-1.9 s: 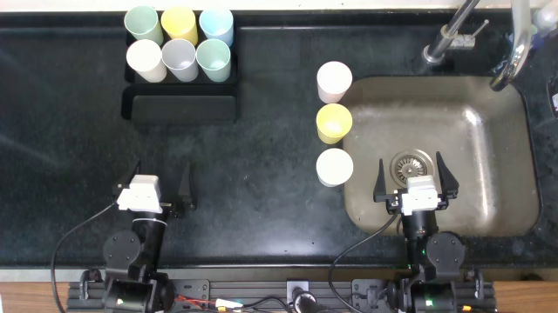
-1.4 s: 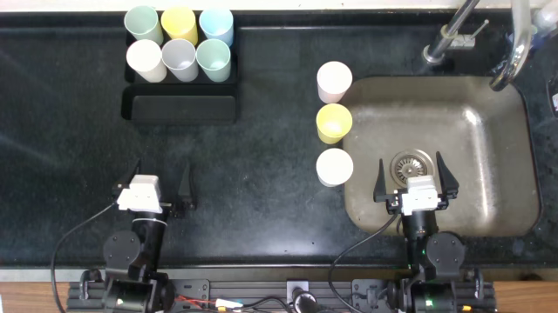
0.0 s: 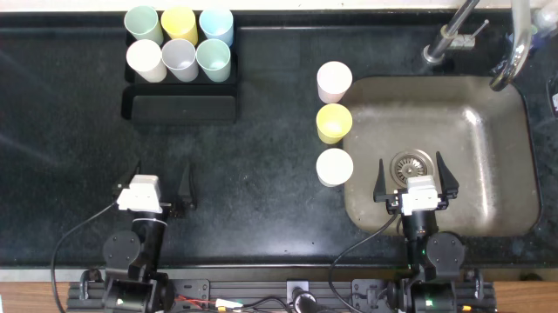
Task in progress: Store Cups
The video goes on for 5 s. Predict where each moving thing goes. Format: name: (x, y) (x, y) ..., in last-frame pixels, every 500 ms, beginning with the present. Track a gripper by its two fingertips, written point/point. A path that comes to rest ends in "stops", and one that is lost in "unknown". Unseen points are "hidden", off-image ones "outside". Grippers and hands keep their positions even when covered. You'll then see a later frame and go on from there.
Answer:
pink cup: (334, 82) (334, 82) (334, 82) (334, 82) (334, 82) (334, 82) (334, 82) (332, 81) (318, 77) (268, 75) (176, 81)
robot's left gripper: (140, 161)/(186, 164) (140, 121)/(185, 121) (288, 28)/(339, 35) (300, 39)/(346, 38) (295, 64)/(337, 59) (289, 70)/(329, 63) (292, 77)/(332, 69) (291, 82)/(330, 75) (313, 77)/(314, 77) (233, 48)/(234, 48) (124, 51)/(125, 51)

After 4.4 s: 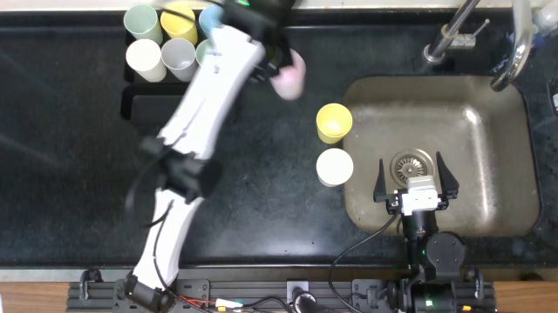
pink cup: (287, 74) (195, 80) (103, 85) (114, 87) (124, 89) (135, 91) stops
robot's left gripper: (260, 67)/(261, 67) (152, 29)/(153, 28) (84, 98)/(84, 98) (110, 94)/(110, 93) (115, 99)/(116, 98) (119, 102)/(120, 102) (121, 105)/(122, 104) (105, 121)/(134, 91) (182, 57)/(229, 38) (292, 106)/(337, 101) (289, 119)/(332, 112)

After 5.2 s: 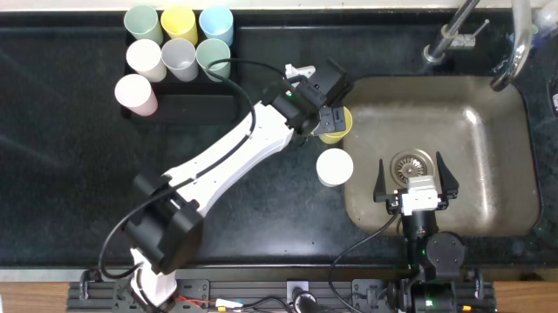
yellow cup: (334, 123) (334, 123) (323, 121) (266, 107) (209, 93) (166, 86) (172, 94) stops
robot's left gripper: (291, 125)/(333, 117) (294, 130)/(332, 122) (313, 123)/(314, 122) (212, 114)/(213, 113) (137, 94)/(138, 93) (151, 98)/(152, 97) (160, 107)/(160, 106) (164, 108)/(164, 107) (162, 108)/(162, 108) (153, 126)/(173, 92) (125, 108)/(149, 64)

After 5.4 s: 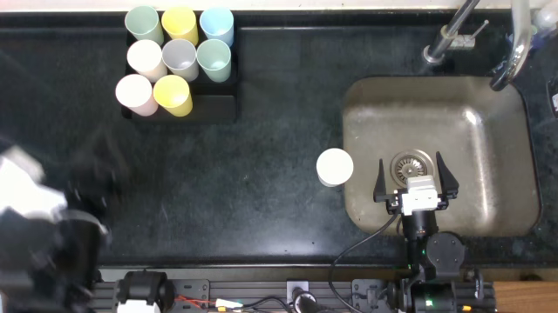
robot's left gripper: (79, 166)/(105, 134) (100, 152)/(139, 142) (114, 159)/(157, 152) (131, 164)/(174, 160) stops
robot's right gripper: (385, 160)/(435, 153) (385, 160)/(435, 153) (385, 161)/(435, 153) (385, 160)/(435, 153) (385, 161)/(435, 153) (385, 160)/(435, 153) (384, 161)/(434, 153) (384, 178)/(439, 161) (359, 177)/(400, 158) (352, 167)/(389, 147) (342, 168)/(376, 147)

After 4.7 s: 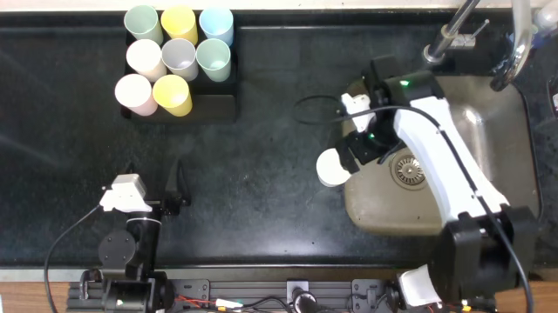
white cup: (335, 167) (335, 167) (327, 164) (267, 112) (226, 99) (215, 94) (215, 95) (216, 97) (221, 103) stops
robot's right gripper: (347, 167)/(382, 147) (345, 165)/(373, 148) (340, 153)/(340, 153) (275, 61)/(275, 61) (238, 89)/(238, 89) (231, 83)/(231, 83) (234, 90)/(234, 90) (233, 89)/(233, 89) (239, 97)/(239, 97) (238, 97)/(238, 97) (222, 110)/(253, 85)

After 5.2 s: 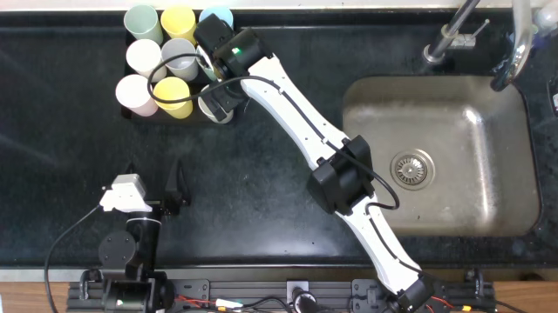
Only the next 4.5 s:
robot's right gripper: (224, 112)/(255, 87) (265, 59)/(310, 37) (352, 93)/(400, 91) (380, 130)/(428, 131) (391, 143)/(440, 143) (408, 148)/(459, 153) (400, 154)/(446, 159) stops

